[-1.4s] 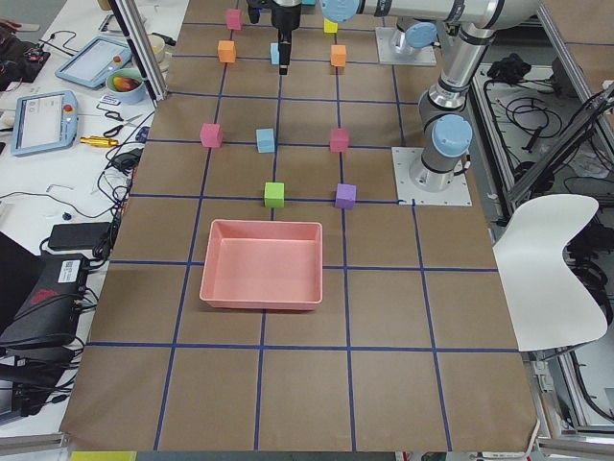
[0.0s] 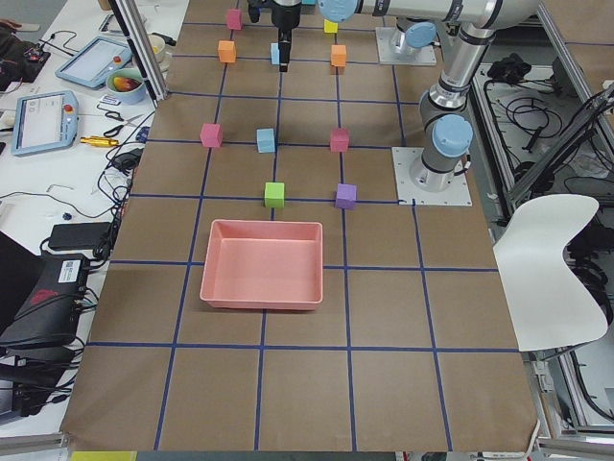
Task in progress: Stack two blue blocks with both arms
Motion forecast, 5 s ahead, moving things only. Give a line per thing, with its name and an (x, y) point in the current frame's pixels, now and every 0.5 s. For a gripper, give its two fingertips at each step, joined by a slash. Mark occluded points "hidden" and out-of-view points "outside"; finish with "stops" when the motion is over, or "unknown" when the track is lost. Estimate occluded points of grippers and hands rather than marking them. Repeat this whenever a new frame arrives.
light blue block: (266, 140) (266, 140) (266, 140) (266, 140) (266, 140) (266, 140) (266, 140) (256, 113) (261, 87) (266, 80) (270, 80)
light blue block: (278, 54) hidden hidden hidden hidden hidden hidden hidden (275, 91) stops
left gripper: (283, 72)/(284, 61) (279, 88)/(279, 75) (272, 107)/(272, 94) (264, 128)/(264, 115) (264, 136)/(264, 123) (265, 142)/(265, 129) (267, 147)/(266, 135) (257, 119)/(256, 108) (264, 93)/(263, 82) (269, 86)/(268, 75) (272, 86)/(271, 75)
right gripper: outside outside outside (273, 59)/(273, 48) (273, 64)/(273, 54) (273, 70)/(273, 60) (272, 77)/(272, 66) (275, 94)/(275, 83) (274, 71)/(274, 59) (273, 60)/(273, 48) (273, 56)/(273, 45)

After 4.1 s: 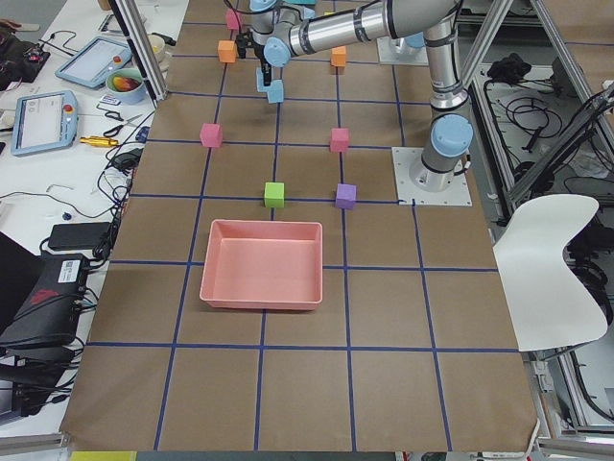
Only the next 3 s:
right gripper: (273, 62)/(273, 51) (273, 59)/(273, 47) (273, 55)/(273, 44) (273, 52)/(273, 40) (273, 51)/(273, 39) (273, 50)/(273, 38) outside

